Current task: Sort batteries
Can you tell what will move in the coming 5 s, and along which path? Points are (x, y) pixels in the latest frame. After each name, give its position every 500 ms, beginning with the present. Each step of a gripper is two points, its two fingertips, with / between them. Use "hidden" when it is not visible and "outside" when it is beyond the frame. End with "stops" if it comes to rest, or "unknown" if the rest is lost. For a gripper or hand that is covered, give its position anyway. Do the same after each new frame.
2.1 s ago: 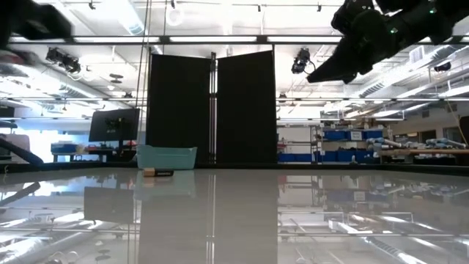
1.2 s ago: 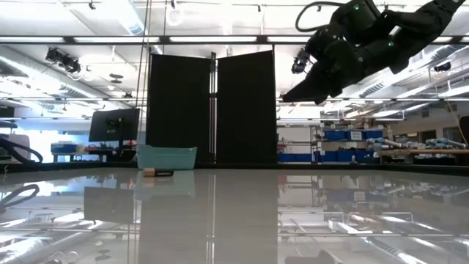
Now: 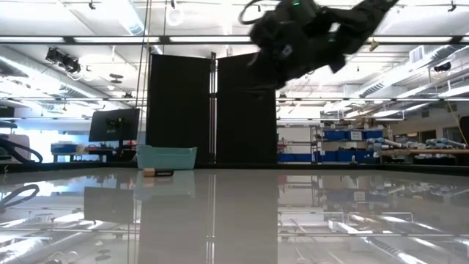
black and copper battery: (158, 172) (161, 172) (163, 172) (169, 149) (175, 126) (186, 106) (220, 100) (248, 87) (245, 49) (240, 20) (240, 21)
robot's left gripper: outside outside outside outside (79, 54)/(79, 54) (114, 42)/(114, 42) (173, 58)/(173, 58) (222, 50)/(222, 50) (224, 41)/(223, 39) (224, 28)/(221, 19) (238, 27)/(236, 17)
robot's right gripper: (229, 84)/(228, 85) (173, 129)/(171, 131) (166, 168)/(164, 166) (174, 176)/(174, 176) (189, 130)/(190, 130) (185, 98)/(186, 98) (213, 99)/(213, 100) (252, 95)/(252, 96) (245, 47)/(246, 49) (241, 25)/(242, 27) (241, 25)/(242, 28)

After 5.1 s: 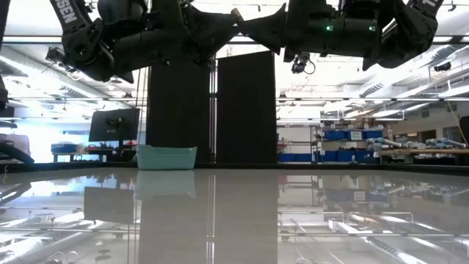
black and copper battery: (240, 21) (240, 21) (241, 21) (242, 20) (247, 12) (222, 48) (171, 92) (163, 138) hidden hidden hidden
robot's left gripper: (239, 28)/(237, 18) (242, 19)/(238, 7) (246, 16)/(243, 4) (250, 7)/(249, 4) outside (236, 41)/(235, 39) (184, 97)/(184, 96) (172, 146)/(172, 146) (176, 163)/(176, 163) (177, 164)/(177, 164) (178, 158)/(178, 159)
robot's right gripper: (241, 26)/(242, 29) (241, 26)/(242, 29) (241, 28)/(242, 30) (241, 25)/(242, 28) (240, 38)/(243, 45) (251, 84)/(251, 85) (254, 95)/(254, 95) (255, 95)/(255, 95) (261, 105)/(261, 105) stops

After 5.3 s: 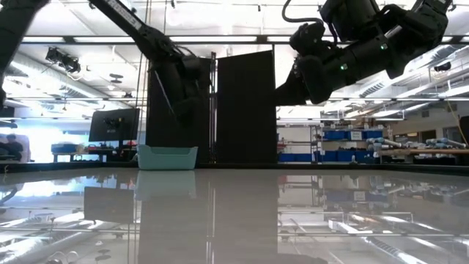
robot's left gripper: (192, 138)/(194, 139) (209, 102)/(210, 102) (193, 89)/(191, 87) (164, 79)/(164, 79) (149, 83)/(149, 82) (136, 76)/(136, 76) (131, 82)/(131, 82) (132, 81)/(132, 81) (131, 88)/(131, 88) stops
robot's right gripper: (260, 104)/(260, 104) (267, 113)/(267, 113) (277, 126)/(277, 126) (304, 109)/(304, 109) (327, 105)/(327, 105) (345, 111)/(345, 111) (355, 99)/(355, 99) (355, 92)/(355, 92) stops

